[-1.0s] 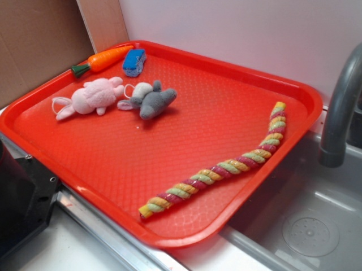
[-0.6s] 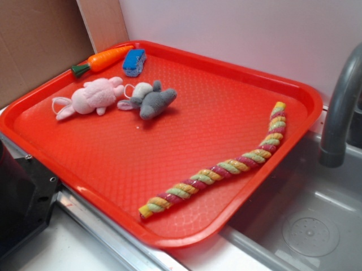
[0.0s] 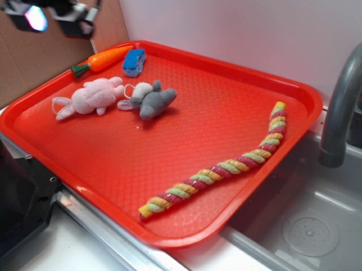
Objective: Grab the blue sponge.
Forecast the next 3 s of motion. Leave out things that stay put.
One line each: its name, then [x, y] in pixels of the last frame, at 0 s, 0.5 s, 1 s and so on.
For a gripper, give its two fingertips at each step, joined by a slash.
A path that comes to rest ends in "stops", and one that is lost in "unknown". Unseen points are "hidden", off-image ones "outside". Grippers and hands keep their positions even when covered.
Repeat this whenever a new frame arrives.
robot's right gripper: [43, 35]/[83, 41] [97, 42]/[133, 45] [101, 51]/[135, 53] [112, 60]/[143, 60] [123, 69]/[155, 72] [130, 69]/[153, 71] [127, 71]/[147, 73]

